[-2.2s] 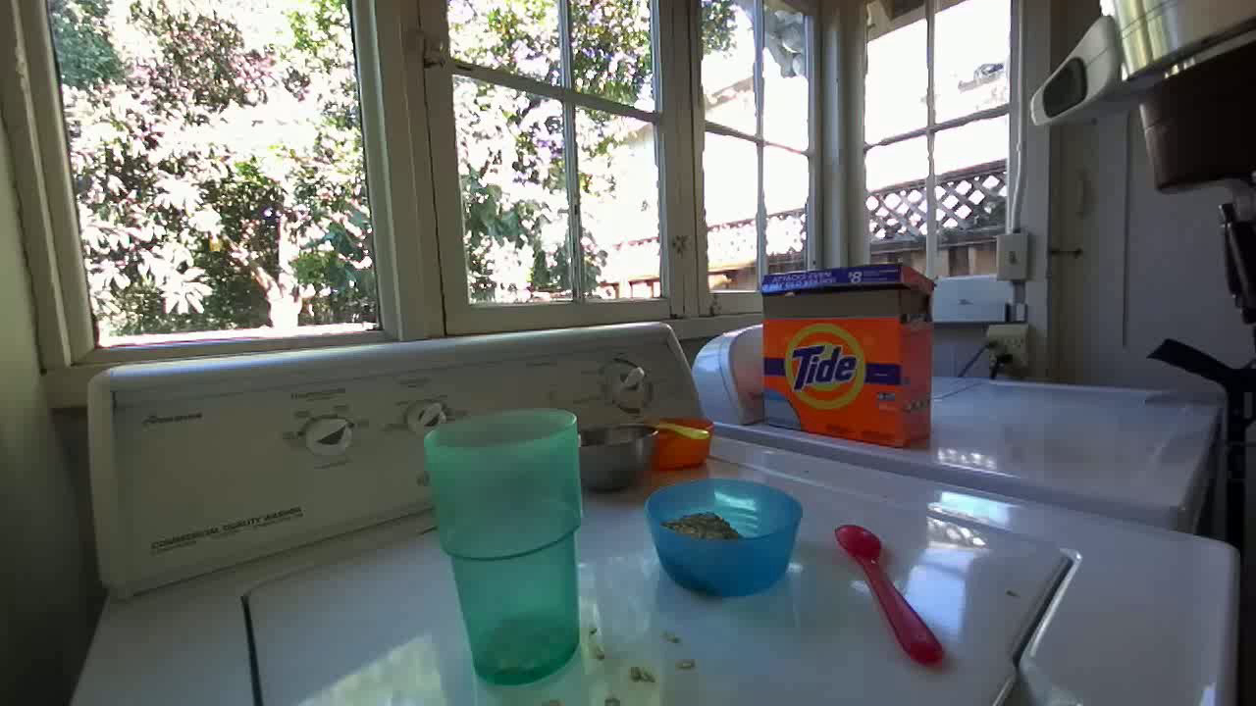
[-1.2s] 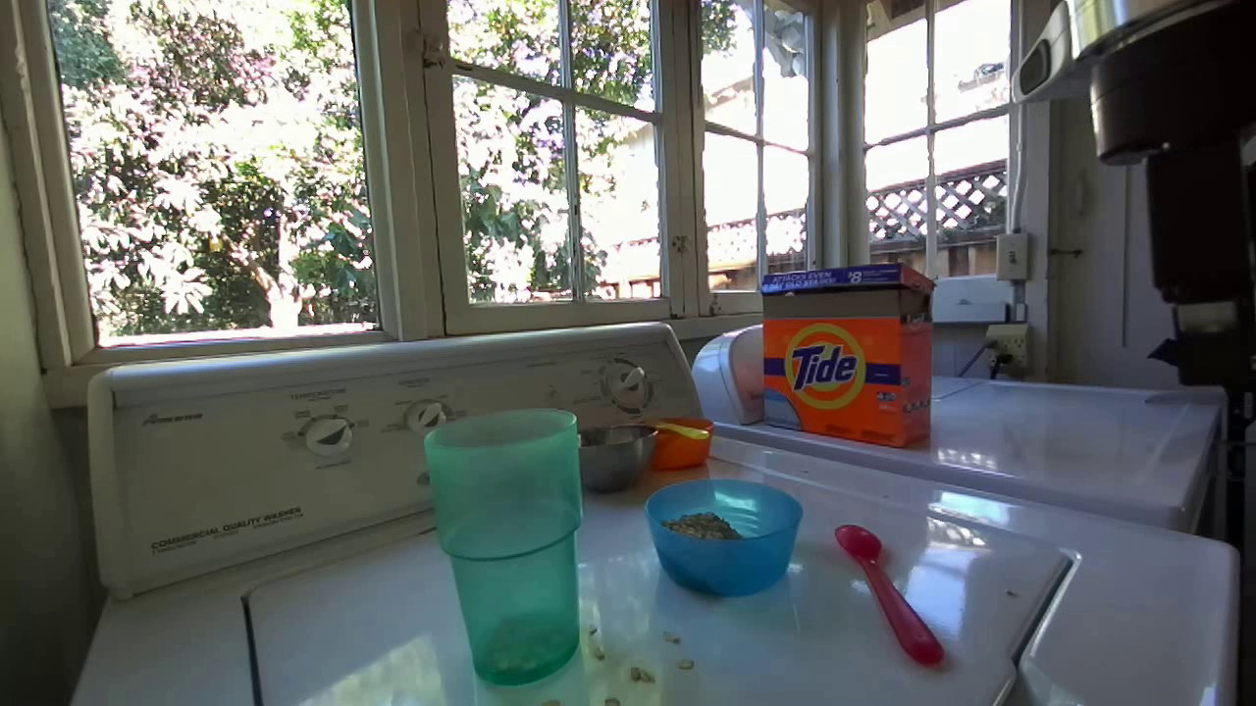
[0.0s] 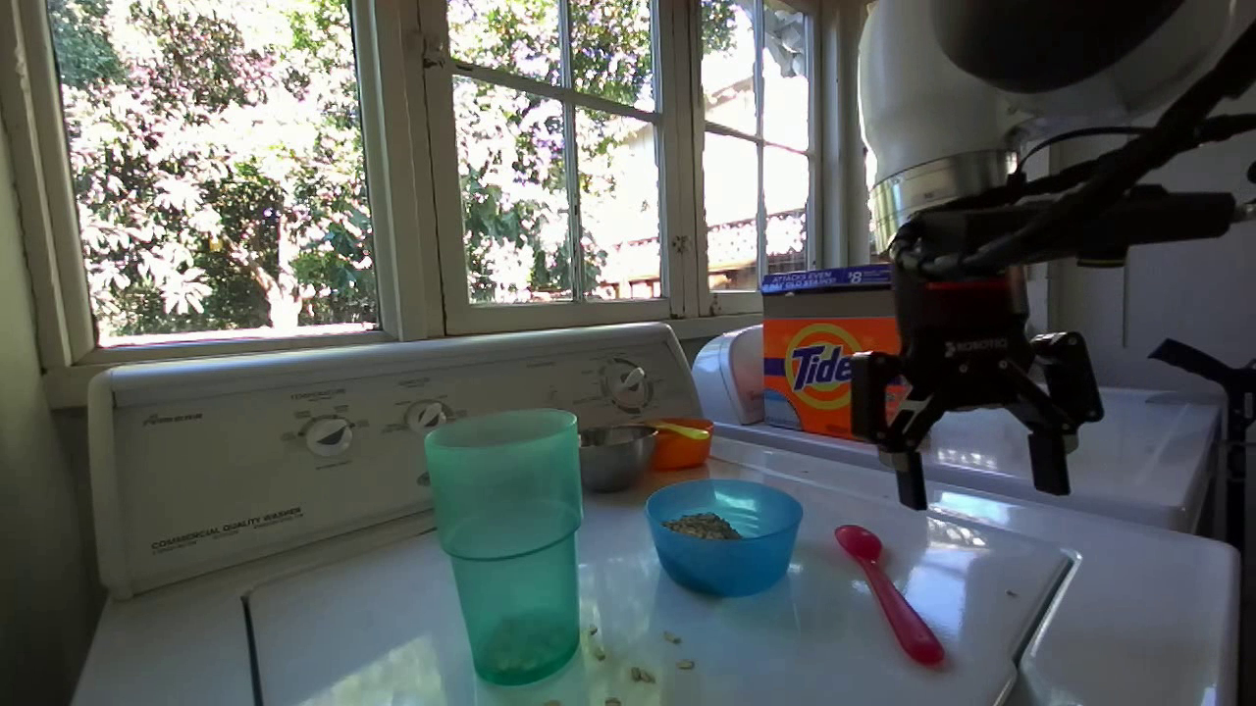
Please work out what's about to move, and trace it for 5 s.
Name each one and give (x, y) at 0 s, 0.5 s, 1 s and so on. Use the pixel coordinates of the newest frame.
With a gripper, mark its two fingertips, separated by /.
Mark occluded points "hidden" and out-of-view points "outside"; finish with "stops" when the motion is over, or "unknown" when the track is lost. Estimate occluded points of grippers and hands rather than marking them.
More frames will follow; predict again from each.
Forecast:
pink plastic spoon: (889, 594) (889, 594) (889, 594) (889, 594) (889, 594) (889, 594) (889, 594) (889, 594) (889, 594) (902, 595) (914, 590)
blue bowl with oats: (724, 537) (724, 537) (724, 537) (724, 537) (724, 537) (716, 536) (685, 529) (698, 524) (690, 528) (681, 533) (681, 533)
gripper: (1047, 492)/(922, 507) (1018, 474)/(895, 485) (1013, 488)/(889, 502) (994, 520)/(876, 544) (984, 537)/(867, 564) (951, 555)/(831, 582) (918, 548)/(804, 570) (935, 555)/(826, 580) (935, 574)/(826, 584) (918, 581)/(869, 582) (904, 580)/(885, 581)

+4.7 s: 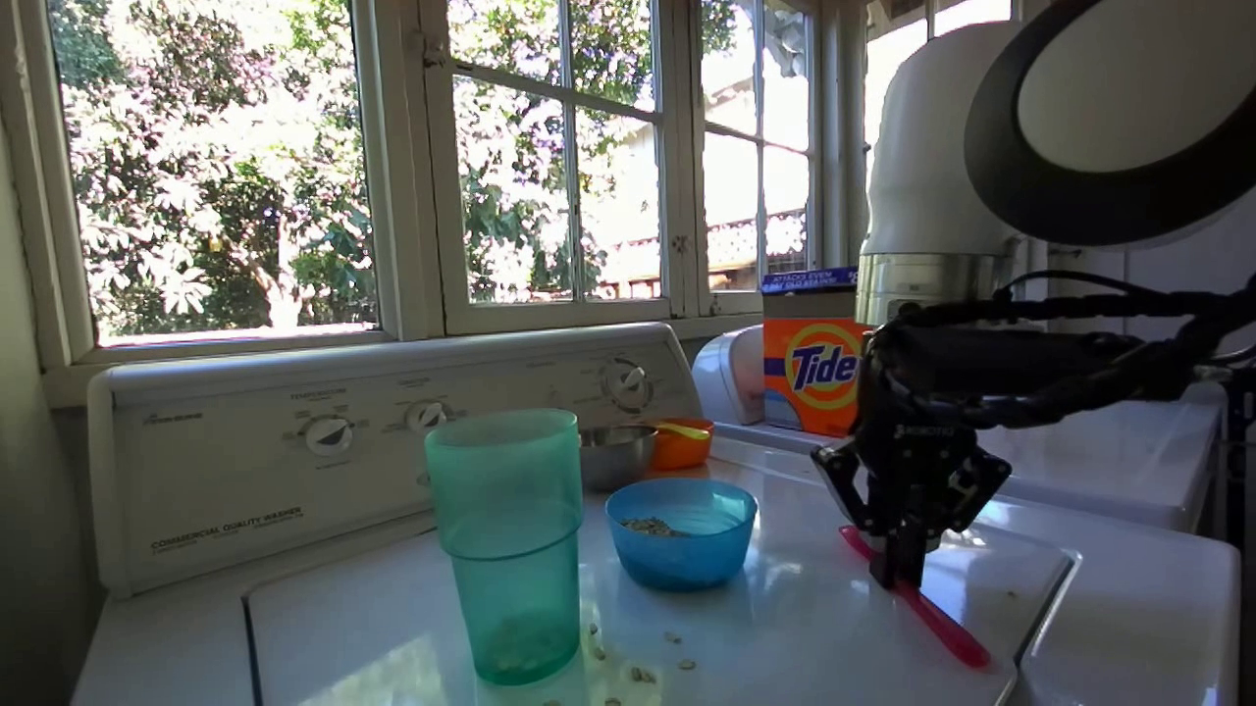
pink plastic spoon: (914, 596) (914, 585) (962, 537) (1066, 582) (1103, 536) (1092, 514) (1030, 302) (844, 110) (718, 42) (647, 26) (604, 68)
gripper: (904, 580)/(884, 581) (903, 574)/(883, 573) (944, 520)/(924, 519) (1015, 554)/(989, 552) (1072, 524)/(1049, 524) (1066, 517)/(1044, 516) (971, 351)/(943, 338) (855, 137)/(825, 116) (701, 91)/(673, 72) (658, 50)/(627, 25) (634, 93)/(598, 69)

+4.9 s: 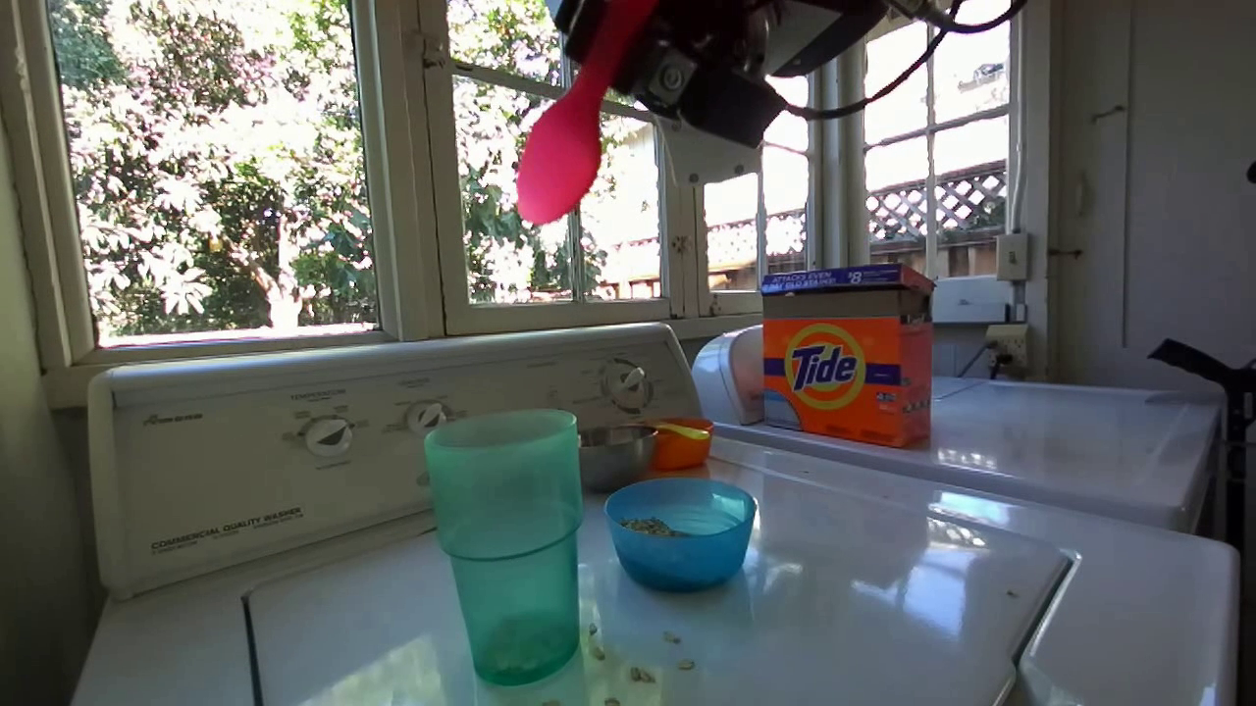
pink plastic spoon: (606, 59) (588, 129) (544, 167) (494, 224) (490, 262) (489, 300) (490, 405) (491, 514) stops
gripper: (632, 73)/(597, 48) (604, 184)/(570, 170) (553, 226)/(525, 216) (504, 267)/(480, 261) (491, 315)/(472, 312) (498, 328)/(481, 329) (507, 347)/(472, 353) (549, 324)/(465, 339) (681, 214)/(514, 217) (647, 196)/(434, 175) (629, 237)/(424, 211)

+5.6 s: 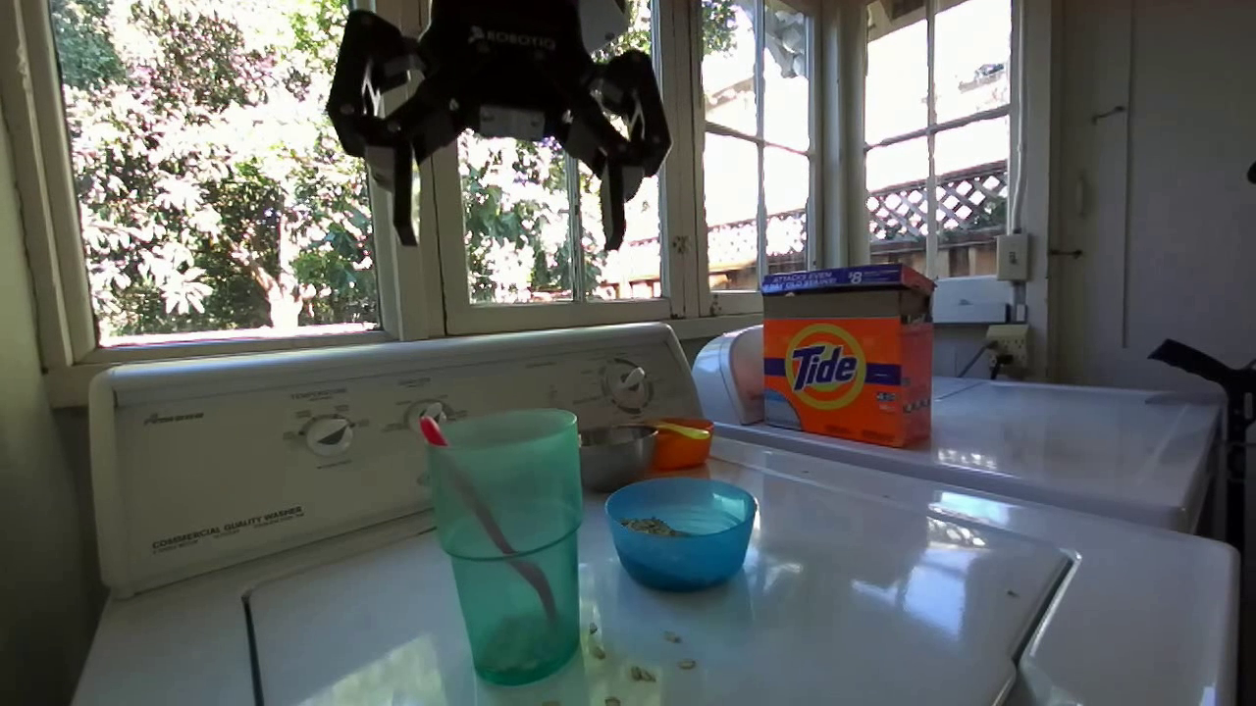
gripper: (612, 247)/(423, 242) (672, 282)/(510, 326) (558, 281)/(401, 337) (521, 283)/(369, 308) (542, 315)/(399, 348) (530, 373)/(389, 416) (521, 402)/(405, 444) (502, 416)/(395, 455) (479, 426)/(411, 448) (455, 431)/(433, 438) (459, 432)/(432, 441)

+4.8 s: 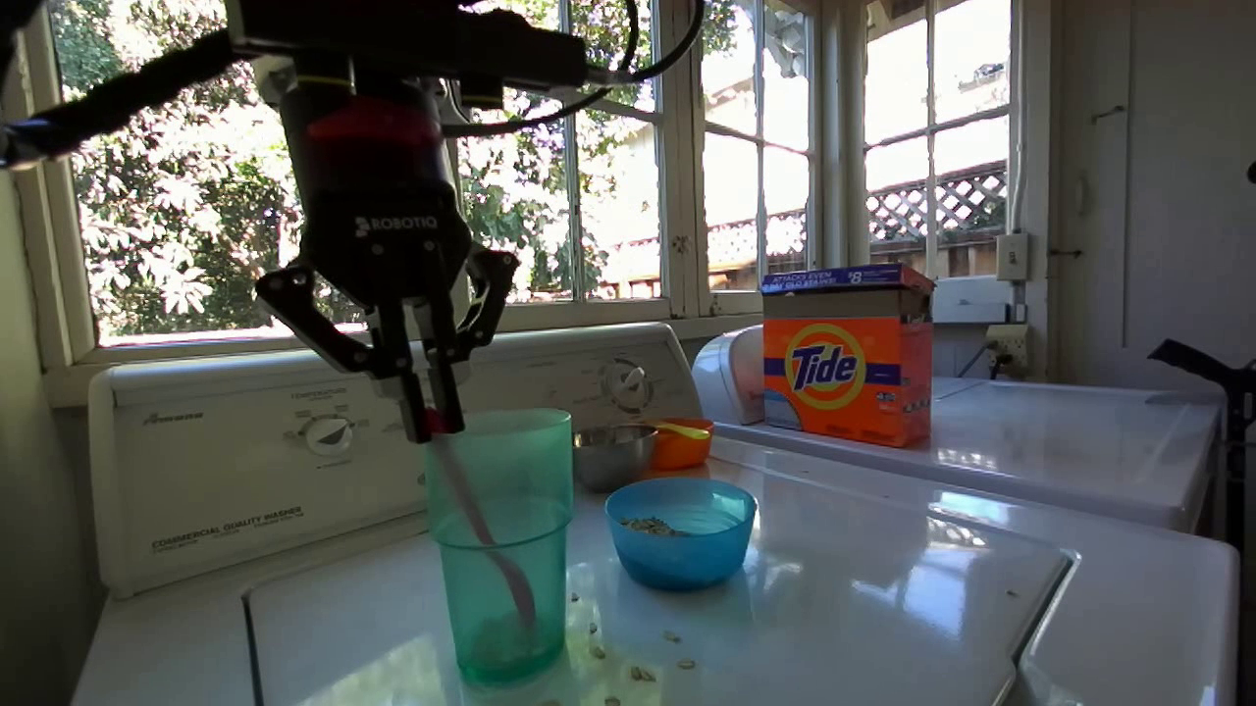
pink plastic spoon: (483, 524) (481, 527) (479, 524) (532, 515) (563, 520) (573, 517) (580, 498) (581, 481) (553, 510) (542, 516) (548, 473)
green translucent cup: (500, 543) (500, 546) (502, 546) (557, 539) (587, 541) (595, 535) (601, 518) (600, 503) (571, 528) (563, 537) (563, 537)
gripper: (455, 429)/(432, 437) (459, 432)/(437, 440) (459, 422)/(438, 430) (504, 405)/(483, 414) (537, 428)/(518, 439) (544, 425)/(526, 436) (552, 396)/(535, 406) (555, 383)/(539, 392) (525, 417)/(511, 428) (520, 416)/(504, 428) (517, 397)/(505, 406)

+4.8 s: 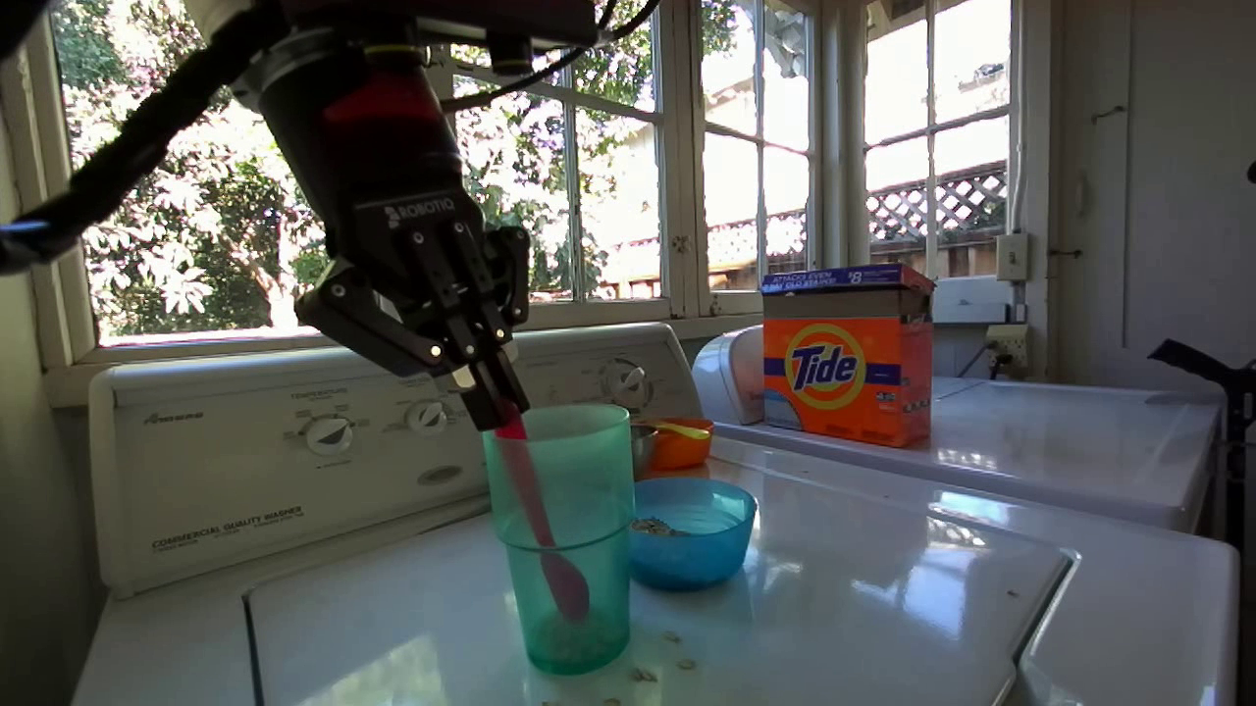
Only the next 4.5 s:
pink plastic spoon: (540, 514) (560, 413) (595, 338) (632, 266) (667, 274) (702, 288) (709, 296) (693, 299) (657, 316) (663, 335)
gripper: (515, 411)/(503, 419) (543, 319)/(531, 324) (575, 180)/(564, 177) (644, 172)/(636, 167) (665, 190)/(658, 185) (728, 215)/(723, 211) (725, 258)/(723, 253) (717, 262)/(713, 257) (688, 261)/(684, 256) (700, 294)/(695, 289)

